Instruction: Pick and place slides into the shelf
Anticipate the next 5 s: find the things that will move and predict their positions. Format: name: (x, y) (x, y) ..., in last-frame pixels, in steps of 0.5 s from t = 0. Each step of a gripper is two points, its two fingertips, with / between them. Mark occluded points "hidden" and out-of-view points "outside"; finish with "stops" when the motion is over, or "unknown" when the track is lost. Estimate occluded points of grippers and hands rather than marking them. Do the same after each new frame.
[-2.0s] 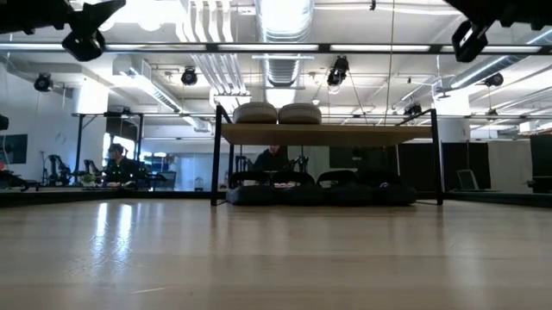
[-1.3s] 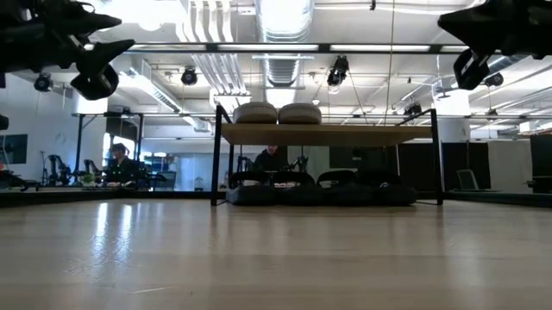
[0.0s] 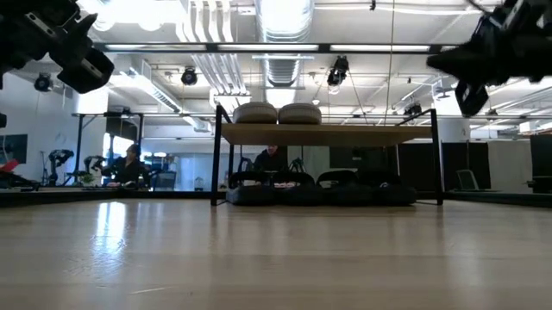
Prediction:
robot's left gripper: (98, 31)/(76, 10) (101, 55)/(81, 35) (109, 76)/(90, 57) (111, 70)/(93, 52) (111, 68)/(93, 50) (110, 64)/(92, 46) (131, 80)/(117, 70) (144, 107)/(135, 103) (145, 112)/(136, 109) stops
robot's right gripper: (427, 55)/(427, 55) (429, 96)/(429, 96) (429, 94)/(429, 95) (428, 105)/(428, 105) (428, 108)/(428, 108) (428, 108)/(428, 108) (428, 108)/(428, 108) (428, 108)/(428, 108) (428, 107)/(428, 108) (428, 107)/(428, 108) (433, 101)/(433, 101)

